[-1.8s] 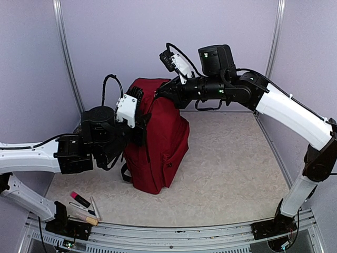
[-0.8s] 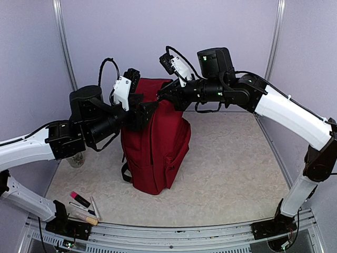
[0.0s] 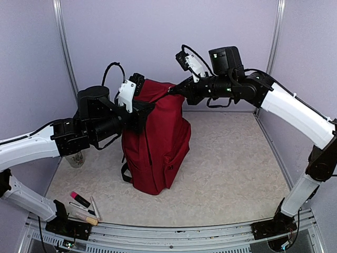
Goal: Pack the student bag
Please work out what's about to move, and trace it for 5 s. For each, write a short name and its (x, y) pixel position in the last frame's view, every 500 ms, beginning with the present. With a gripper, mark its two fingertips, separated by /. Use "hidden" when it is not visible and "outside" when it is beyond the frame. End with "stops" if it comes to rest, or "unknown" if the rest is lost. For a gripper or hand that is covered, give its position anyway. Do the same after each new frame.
red backpack: (155, 136) (157, 137) (156, 137) (155, 137) (152, 140) (150, 141) (148, 141) (146, 141) (139, 141) (140, 141) (146, 136)
robot's left gripper: (152, 105)/(153, 105) (141, 108)/(142, 108) (124, 96)/(142, 109) (168, 83)/(188, 99) (169, 100)/(170, 101) (159, 98)/(160, 99) (155, 96)/(155, 96) (150, 96)/(151, 97) (142, 95)/(143, 95) (144, 96)/(145, 97) (133, 81)/(151, 94)
robot's right gripper: (177, 89)/(177, 89) (197, 83)/(197, 83) (199, 88)/(199, 88) (194, 90)/(194, 90) (195, 95)/(195, 95) (196, 117)/(196, 117) (196, 128)/(196, 128) (197, 142)/(200, 141) (178, 129)/(187, 114) (163, 105)/(167, 98) (174, 94)/(174, 94)

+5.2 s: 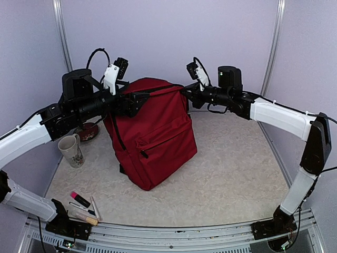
red backpack: (152, 132) (158, 127) (159, 128) (164, 129) stops
robot's left gripper: (129, 85)/(148, 96) (124, 134)/(142, 142) (124, 130)/(140, 130) (142, 137)/(142, 137) (145, 139)/(145, 140) (146, 140)/(147, 140) (148, 139)/(149, 139) (145, 140)/(146, 140) (144, 140)/(144, 140) stops
robot's right gripper: (182, 90)/(182, 90) (185, 87)/(185, 87) (185, 90)/(185, 90) (195, 96)/(205, 92) (173, 163)/(178, 157) (151, 161)/(156, 156) (155, 154)/(155, 154) (212, 132)/(212, 132) (215, 128)/(226, 119) (194, 150)/(195, 132) (189, 150)/(190, 132)

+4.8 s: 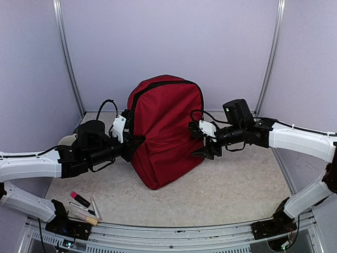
red backpack: (166, 130) (167, 129) (170, 129) (170, 132) (165, 134) (160, 139) stops
white marker pen: (95, 208) (95, 208) (95, 208) (95, 208) (95, 208) (95, 208) (95, 208) (95, 208) (98, 209) (104, 207) (110, 205)
robot's left gripper: (144, 137)/(144, 138) (145, 136)/(145, 136) (140, 128)/(140, 128) (124, 119)/(145, 125) (105, 130)/(127, 127) (87, 184)/(107, 178) (90, 197)/(105, 191) (89, 205)/(100, 201) (93, 205)/(101, 202) (95, 205)/(100, 204) (109, 197)/(110, 196)
robot's right gripper: (191, 154)/(192, 136) (185, 155)/(186, 139) (174, 164)/(174, 164) (175, 173)/(175, 173) (177, 171)/(177, 171) (178, 170)/(178, 170) stops

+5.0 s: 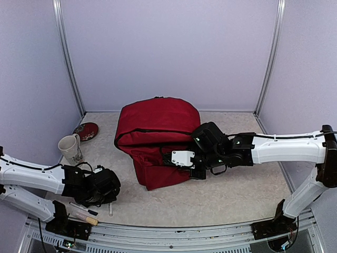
white marker pen: (111, 205) (111, 205) (111, 205) (113, 205) (115, 205) (117, 205) (132, 206) (151, 207) (156, 206) (156, 206) hidden
robot's left gripper: (110, 196)/(111, 195) (112, 188)/(114, 188) (104, 203)/(115, 202) (113, 203)/(114, 203) (115, 199)/(115, 199) (110, 201)/(117, 202) (133, 207)/(137, 208) (151, 199)/(159, 204) (128, 169)/(139, 171) (110, 163)/(130, 164) (108, 154)/(128, 158)
robot's right gripper: (179, 168)/(179, 168) (179, 167)/(179, 167) (179, 166)/(179, 166) (179, 166)/(179, 166) (179, 165)/(179, 165) (179, 165)/(179, 165) (179, 164)/(179, 164) (179, 163)/(180, 157) (159, 159)/(162, 148) (142, 211)/(152, 199) (148, 209)/(159, 201)

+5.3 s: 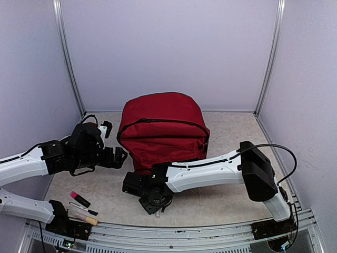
white marker pen: (156, 207) (173, 217) (180, 220) (178, 217) (169, 215) (163, 186) (157, 156) hidden hidden hidden hidden
robot's left gripper: (106, 151)/(126, 155) (104, 149)/(124, 152) (105, 150)/(125, 153) (106, 150)/(125, 153) (105, 149)/(125, 153) (103, 147)/(123, 150) (103, 146)/(122, 149) (103, 147)/(122, 149) (104, 147)/(123, 150) (95, 171)/(116, 168) (69, 187)/(86, 175)
robot's right gripper: (153, 206)/(158, 202) (171, 216)/(172, 215) (179, 220)/(180, 217) (177, 217)/(177, 216) (169, 214)/(169, 214) (144, 194)/(144, 193) (157, 157)/(158, 157) (172, 162)/(172, 161) (176, 167)/(179, 156) (167, 158)/(174, 148) (171, 163)/(178, 153)

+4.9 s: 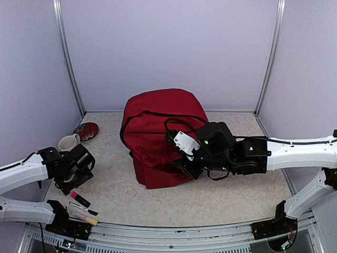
black highlighter with pink cap: (80, 199) (81, 199) (82, 198) (79, 196) hidden hidden hidden (124, 151) (120, 152) (116, 149) (113, 131)
robot's left gripper: (70, 187)/(87, 175) (74, 198)/(86, 187) (76, 199)/(81, 194) (84, 192)/(85, 192) (94, 175)/(99, 171) (117, 146)/(129, 142) (132, 147)/(144, 149) (121, 151)/(127, 152) (116, 153)/(123, 153) (115, 157)/(120, 157) (111, 129)/(116, 129)
robot's right gripper: (171, 163)/(178, 153) (172, 166)/(178, 156) (171, 166)/(177, 155) (171, 165)/(177, 154) (170, 161)/(176, 150) (171, 154)/(176, 140) (170, 157)/(175, 143) (170, 157)/(174, 143) (172, 156)/(176, 142) (172, 156)/(176, 141) (158, 138)/(162, 125)

